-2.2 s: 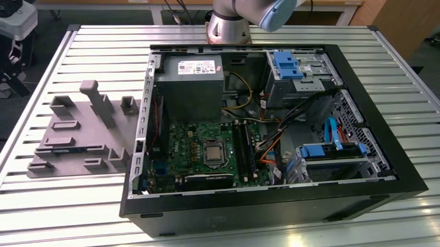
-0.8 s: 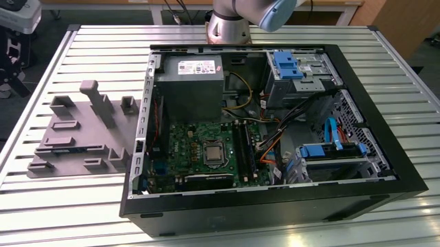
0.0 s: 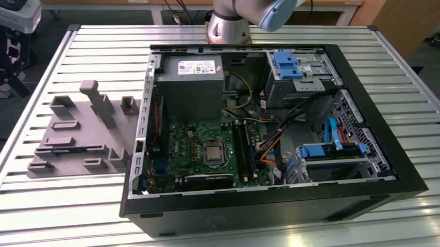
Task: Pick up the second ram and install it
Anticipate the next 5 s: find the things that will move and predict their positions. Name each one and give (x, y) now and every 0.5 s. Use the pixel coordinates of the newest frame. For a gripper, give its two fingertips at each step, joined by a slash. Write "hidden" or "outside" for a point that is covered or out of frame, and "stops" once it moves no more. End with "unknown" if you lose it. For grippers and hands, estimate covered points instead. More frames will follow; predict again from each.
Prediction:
gripper: (26, 101)/(26, 101) (26, 101)/(26, 101) (26, 101)/(25, 101) (25, 101)/(25, 102) (25, 102)/(25, 102) (25, 102)/(25, 103) (25, 103)/(25, 103) (26, 102)/(25, 105) (30, 98)/(23, 111) (33, 97)/(24, 115) (35, 100)/(27, 118)

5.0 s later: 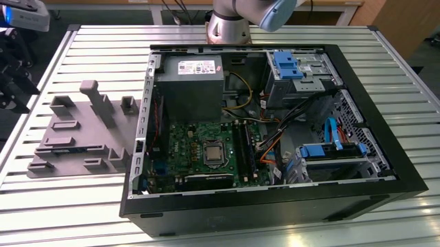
gripper: (35, 100)/(27, 118) (39, 104)/(30, 121) (39, 105)/(31, 122) (40, 103)/(32, 121) (42, 105)/(35, 123) (42, 107)/(35, 125) (42, 107)/(35, 125) (43, 108)/(36, 126) (44, 110)/(38, 128) (44, 110)/(38, 128) (46, 114)/(39, 132)

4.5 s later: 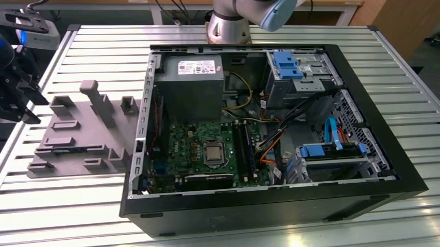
gripper: (44, 110)/(38, 128) (46, 114)/(39, 132) (49, 117)/(42, 135) (51, 121)/(45, 138) (53, 123)/(47, 140) (52, 125)/(48, 139) (54, 127)/(50, 141) (56, 130)/(52, 143) (57, 132)/(53, 145) (58, 133)/(53, 146) (60, 136)/(55, 149)

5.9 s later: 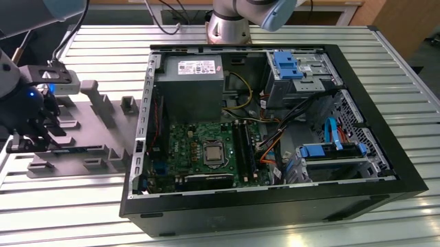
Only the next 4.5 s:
gripper: (63, 140)/(59, 153) (64, 142)/(61, 155) (66, 144)/(62, 157) (66, 145)/(63, 157) (68, 146)/(65, 159) (69, 147)/(66, 160) stops

